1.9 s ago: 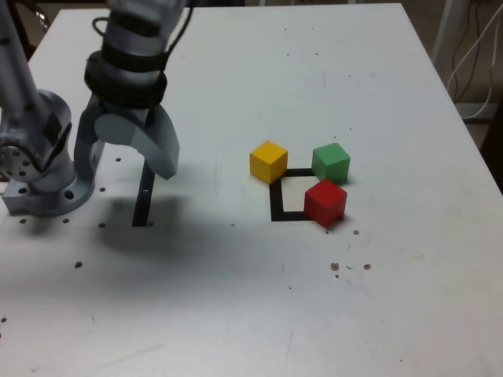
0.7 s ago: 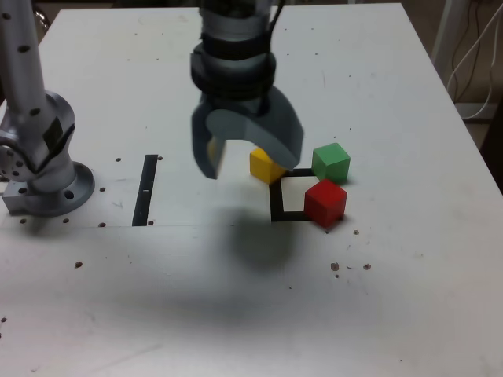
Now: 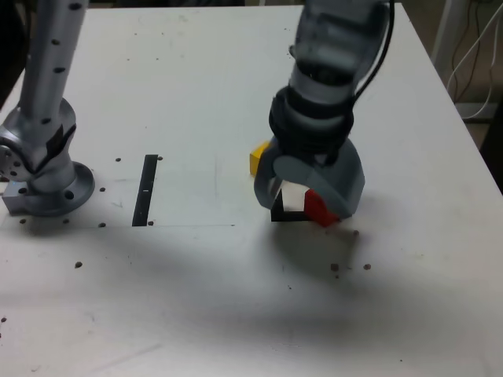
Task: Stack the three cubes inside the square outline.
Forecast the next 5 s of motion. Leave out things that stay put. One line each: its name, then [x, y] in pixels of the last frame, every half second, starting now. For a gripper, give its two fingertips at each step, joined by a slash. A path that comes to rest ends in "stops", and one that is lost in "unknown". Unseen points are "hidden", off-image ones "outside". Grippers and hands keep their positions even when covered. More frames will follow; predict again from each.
red cube: [325, 203] [325, 203] [324, 203] [323, 203] [319, 200] [311, 193] [305, 185] [301, 179] [304, 181] [307, 182] [308, 182]
gripper: [345, 223]/[278, 194] [355, 229]/[291, 200] [343, 231]/[298, 211] [326, 224]/[299, 211] [326, 221]/[309, 213] [305, 208]/[289, 202] [303, 194]/[287, 190] [305, 197]/[289, 195] [341, 203]/[294, 197] [348, 181]/[277, 174] [308, 151]/[241, 147]

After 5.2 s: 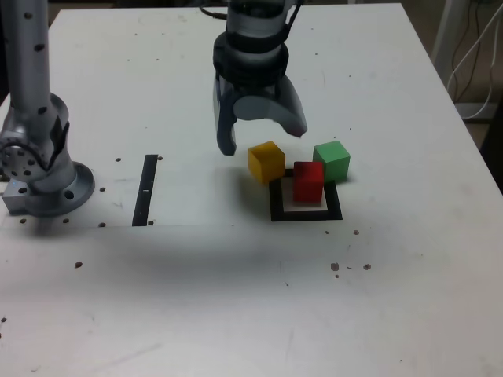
yellow cube: [266, 163] [269, 163] [271, 163] [273, 163] [269, 142] [291, 151] [303, 164] [303, 164] [306, 163] stops
gripper: [296, 142]/[232, 141] [296, 155]/[243, 157] [273, 164]/[246, 166] [277, 164]/[258, 166] [263, 128]/[240, 128] [310, 157]/[284, 154] [315, 171]/[292, 168] [316, 168]/[291, 165] [334, 167]/[297, 162] [360, 174]/[290, 162] [355, 133]/[285, 123]

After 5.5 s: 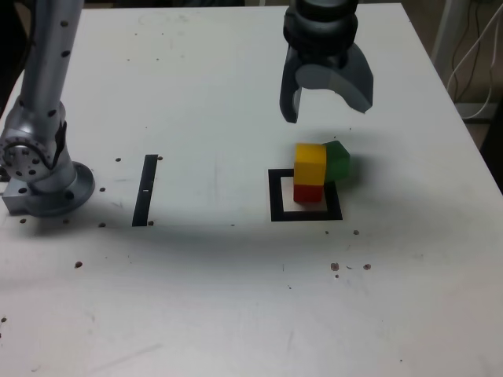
green cube: [332, 162] [332, 162] [331, 161] [330, 160] [331, 142] [334, 112] [334, 91] [327, 106] [321, 121] [315, 134] [313, 137]
gripper: [365, 121]/[299, 110] [378, 149]/[314, 136] [362, 168]/[310, 155] [348, 172]/[311, 161] [330, 154]/[327, 154] [342, 128]/[342, 128] [328, 76]/[328, 76] [302, 102]/[302, 102] [299, 114]/[299, 114] [320, 126]/[303, 124] [329, 132]/[297, 128]

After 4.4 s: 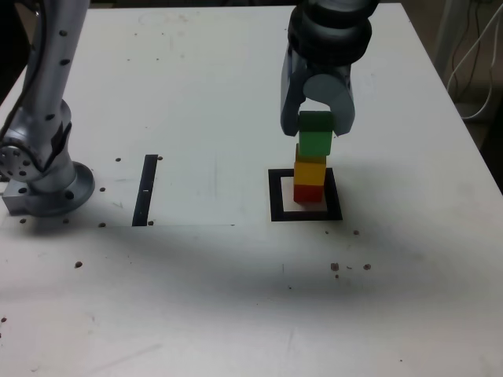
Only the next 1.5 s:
gripper: [308, 123]/[302, 122] [325, 130]/[299, 127] [357, 137]/[289, 126] [354, 118]/[282, 106]

